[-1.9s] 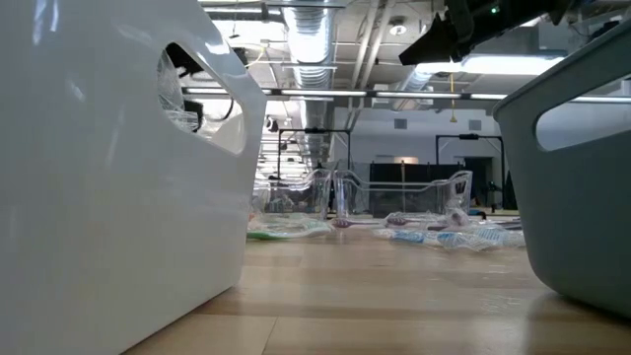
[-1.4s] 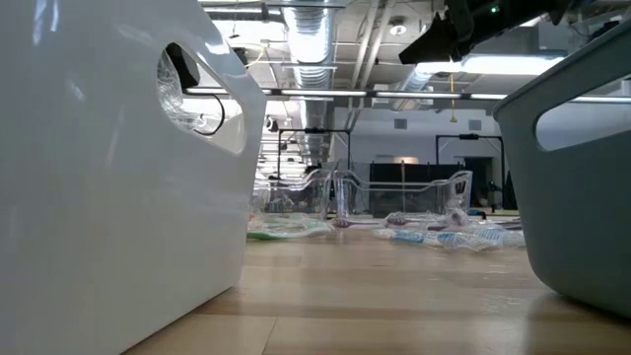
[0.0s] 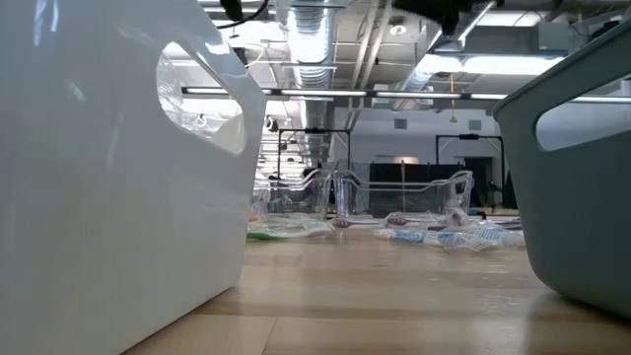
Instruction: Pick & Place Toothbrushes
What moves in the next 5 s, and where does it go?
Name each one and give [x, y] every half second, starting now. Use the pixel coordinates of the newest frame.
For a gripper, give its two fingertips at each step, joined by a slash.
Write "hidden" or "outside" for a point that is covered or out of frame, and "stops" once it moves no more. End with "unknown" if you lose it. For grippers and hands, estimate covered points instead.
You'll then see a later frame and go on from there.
wrapped orange and white toothbrush: hidden hidden hidden [305, 9] [307, 15] [309, 20] [309, 21] [308, 26] hidden hidden hidden
right gripper: [390, 0]/[394, 5] [362, 0]/[368, 4] [334, 0]/[341, 4] [311, 0]/[319, 4] [310, 1]/[315, 7] [309, 2]/[314, 9] [306, 4]/[312, 11] [296, 10]/[300, 19] outside outside outside

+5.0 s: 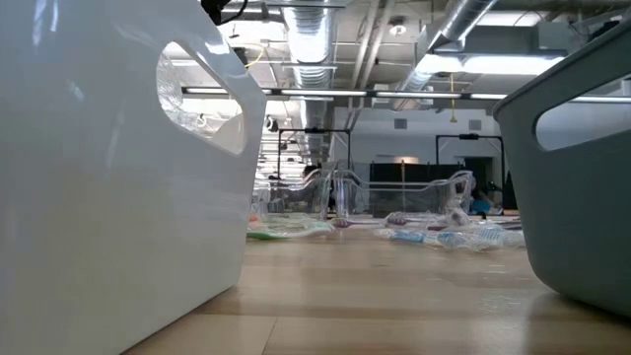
wrapped orange and white toothbrush: hidden hidden hidden hidden [564, 7] hidden hidden [596, 56] stops

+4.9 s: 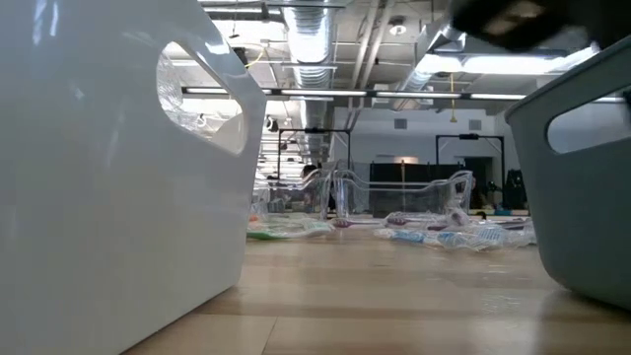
gray plastic basket: [586, 176] [511, 174] [436, 170] stops

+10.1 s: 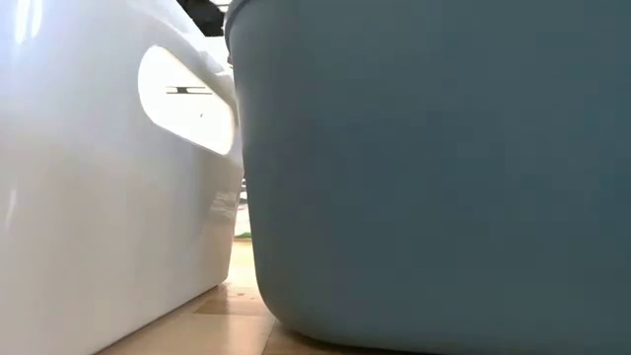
left gripper: [215, 8]/[225, 8] [173, 15]/[180, 15] [133, 35]/[153, 35] outside outside [158, 44]/[173, 44] [158, 44]/[173, 44] [175, 69]/[187, 71] [193, 96]/[203, 101] outside outside

